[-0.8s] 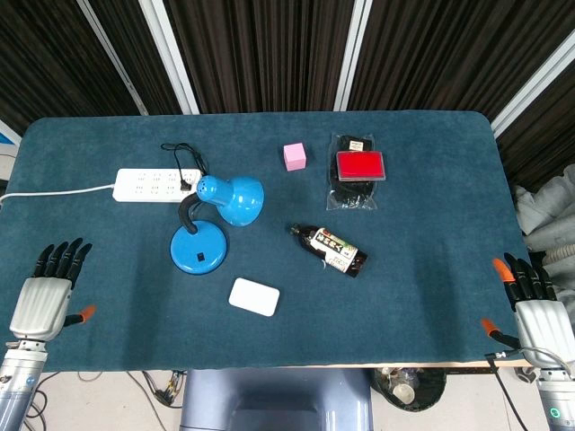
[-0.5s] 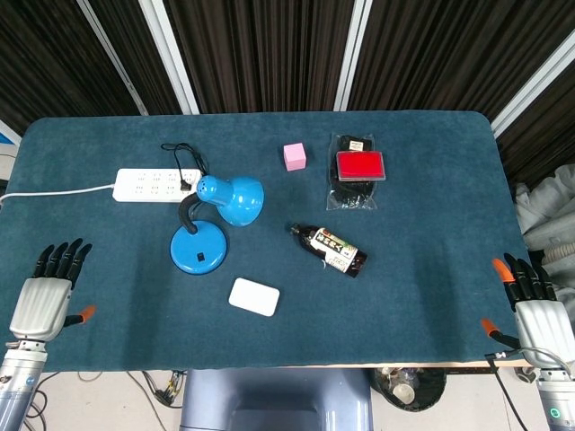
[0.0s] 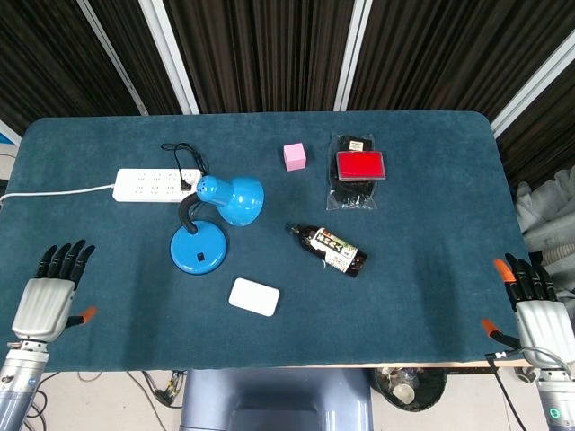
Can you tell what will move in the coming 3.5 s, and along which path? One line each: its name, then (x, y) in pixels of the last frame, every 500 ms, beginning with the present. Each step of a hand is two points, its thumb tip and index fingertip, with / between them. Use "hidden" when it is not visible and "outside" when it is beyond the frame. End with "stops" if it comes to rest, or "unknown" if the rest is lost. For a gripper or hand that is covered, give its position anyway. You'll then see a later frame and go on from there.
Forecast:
left robot hand: (94, 309)/(93, 247) (132, 290)/(141, 245) (172, 287)/(185, 249) (186, 292)/(199, 256) (188, 294)/(202, 257) (189, 297)/(201, 258) (174, 293)/(184, 245) (159, 289)/(166, 231)

